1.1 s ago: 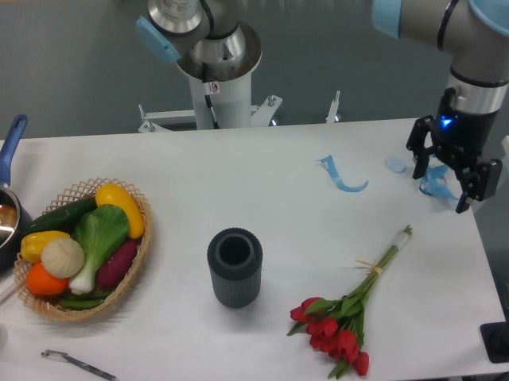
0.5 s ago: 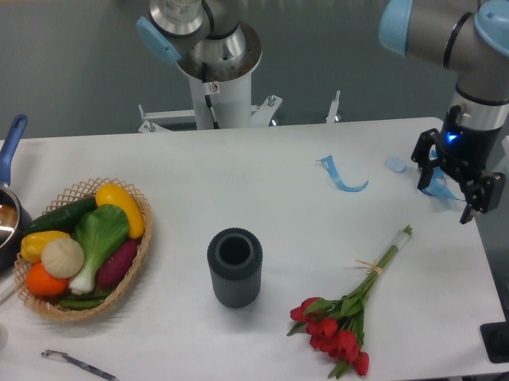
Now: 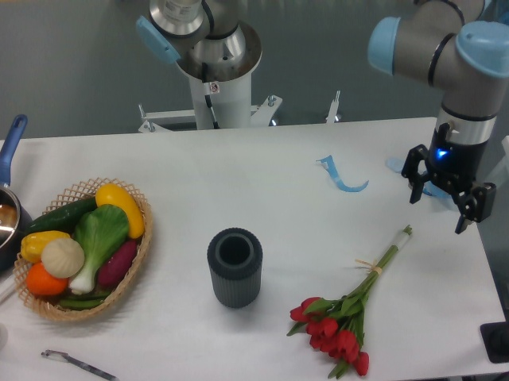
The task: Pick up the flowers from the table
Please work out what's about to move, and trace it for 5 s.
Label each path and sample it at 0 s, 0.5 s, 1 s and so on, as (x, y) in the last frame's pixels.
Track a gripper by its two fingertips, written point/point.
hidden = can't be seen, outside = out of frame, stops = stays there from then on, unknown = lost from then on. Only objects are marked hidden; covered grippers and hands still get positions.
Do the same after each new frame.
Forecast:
bouquet of red tulips: (352, 307) (352, 307) (352, 307) (352, 307) (352, 307) (352, 307) (351, 308) (350, 310) (349, 311) (354, 313) (326, 292)
gripper: (459, 229)/(417, 202) (437, 247)/(394, 221) (412, 273)/(372, 246) (395, 287)/(356, 261) (382, 292)/(347, 265) (378, 296)/(343, 269) (373, 296)/(344, 274) (363, 297)/(351, 289) (363, 297)/(356, 292) (376, 301)/(367, 296) (346, 294)/(334, 288)

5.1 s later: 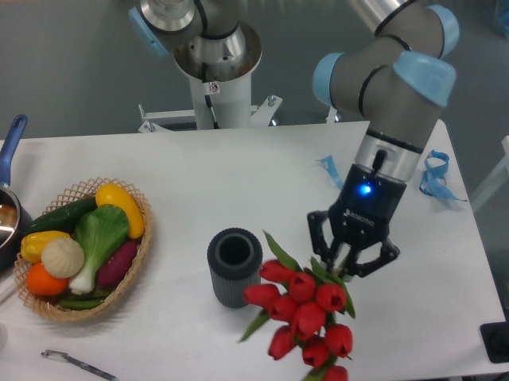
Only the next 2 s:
bouquet of red tulips: (322, 289) (297, 264) (292, 255) (291, 252) (293, 251)
gripper: (338, 293)/(326, 287) (299, 278)/(285, 269) (292, 274)/(278, 265) (294, 273)/(280, 263) (296, 273)/(282, 263)

